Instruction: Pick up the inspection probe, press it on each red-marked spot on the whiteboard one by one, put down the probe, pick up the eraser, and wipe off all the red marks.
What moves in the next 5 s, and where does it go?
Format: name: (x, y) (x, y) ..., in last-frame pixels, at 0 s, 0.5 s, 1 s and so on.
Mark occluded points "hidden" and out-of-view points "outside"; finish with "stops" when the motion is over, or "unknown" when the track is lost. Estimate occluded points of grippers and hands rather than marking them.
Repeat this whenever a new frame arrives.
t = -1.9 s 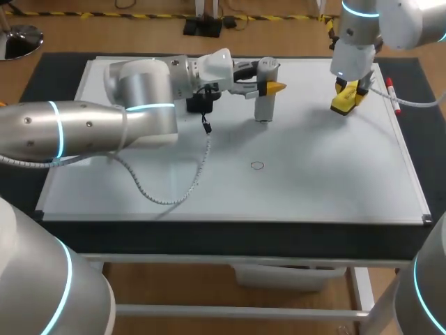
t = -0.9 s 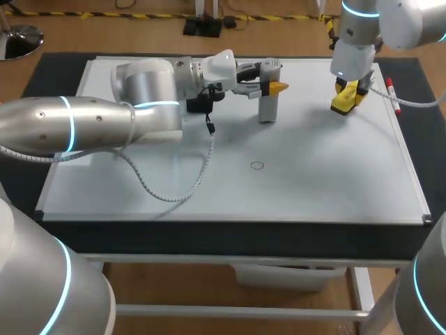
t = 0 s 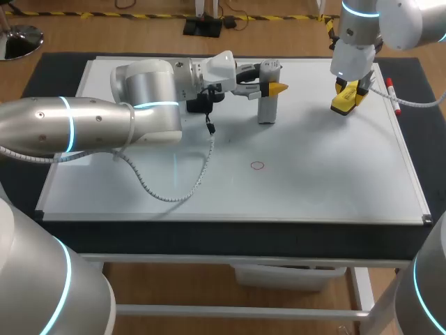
gray cylindrical inspection probe: (268, 91) (261, 89) (229, 102) (190, 110) (162, 115) (156, 116) stops
yellow whiteboard eraser: (348, 97) (348, 97) (348, 97) (348, 97) (345, 97) (308, 102) (278, 110) (265, 117) (265, 117) (274, 114) (295, 108)
robot's left gripper: (279, 76) (271, 72) (240, 83) (200, 90) (166, 95) (163, 96) stops
robot's right gripper: (350, 97) (350, 97) (350, 97) (350, 97) (350, 97) (310, 99) (279, 109) (263, 115) (262, 118) (274, 113) (296, 108)

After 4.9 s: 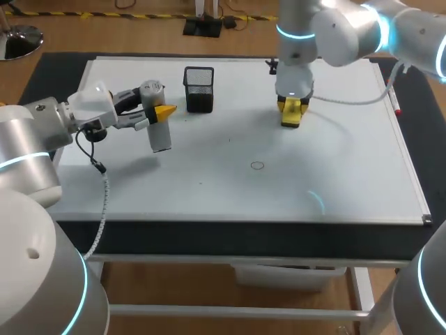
gray cylindrical inspection probe: (156, 116) (156, 116) (156, 116) (156, 116) (195, 133) (230, 135) (247, 136) (258, 136) (257, 137) (257, 136) (245, 130)
yellow whiteboard eraser: (292, 110) (309, 100) (337, 90) (342, 89) stops
robot's left gripper: (163, 96) (163, 96) (163, 96) (163, 96) (204, 115) (241, 119) (267, 121) (269, 121) (269, 121) (269, 121) (265, 117)
robot's right gripper: (293, 109) (310, 99) (340, 90) (344, 88) stops

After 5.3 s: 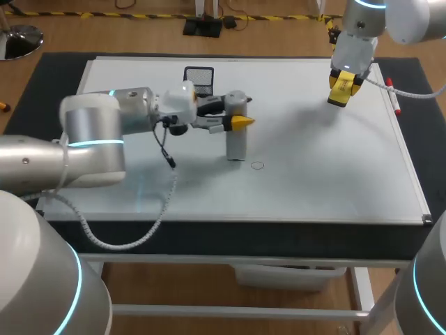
gray cylindrical inspection probe: (236, 126) (205, 120) (174, 114) (164, 112) stops
yellow whiteboard eraser: (342, 89) (342, 89) (342, 89) (341, 89) (324, 114) (296, 137) (267, 157) (252, 162) (253, 161) (266, 159) (285, 149)
robot's left gripper: (246, 108) (204, 94) (177, 91) (172, 93) stops
robot's right gripper: (344, 88) (344, 88) (344, 88) (344, 88) (324, 114) (292, 147) (265, 158) (249, 160) (251, 161) (267, 158) (285, 152)

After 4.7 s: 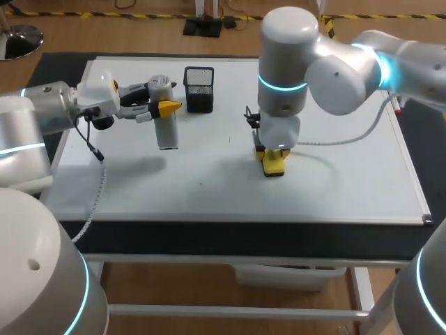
yellow whiteboard eraser: (272, 158) (293, 143) (302, 137) (289, 119) (277, 104) (272, 95) stops
robot's right gripper: (273, 157) (292, 143) (303, 135) (292, 122) (278, 101) (273, 92) (273, 95) (274, 93) (293, 78) (315, 60) (325, 40)

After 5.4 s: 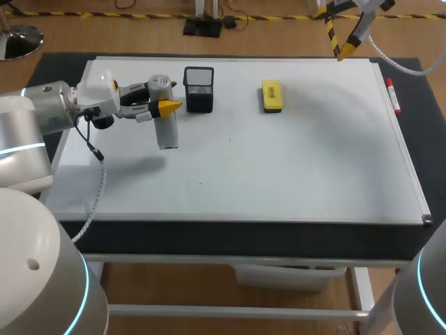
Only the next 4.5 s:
gray cylindrical inspection probe: (164, 112) (164, 75) (179, 49) (192, 42) (196, 46) (197, 54) (199, 62) (199, 69) (199, 73) (199, 75)
robot's left gripper: (172, 92) (173, 54) (189, 26) (200, 22) (205, 25) (207, 35) (208, 46) (209, 52) (209, 55) (208, 56)

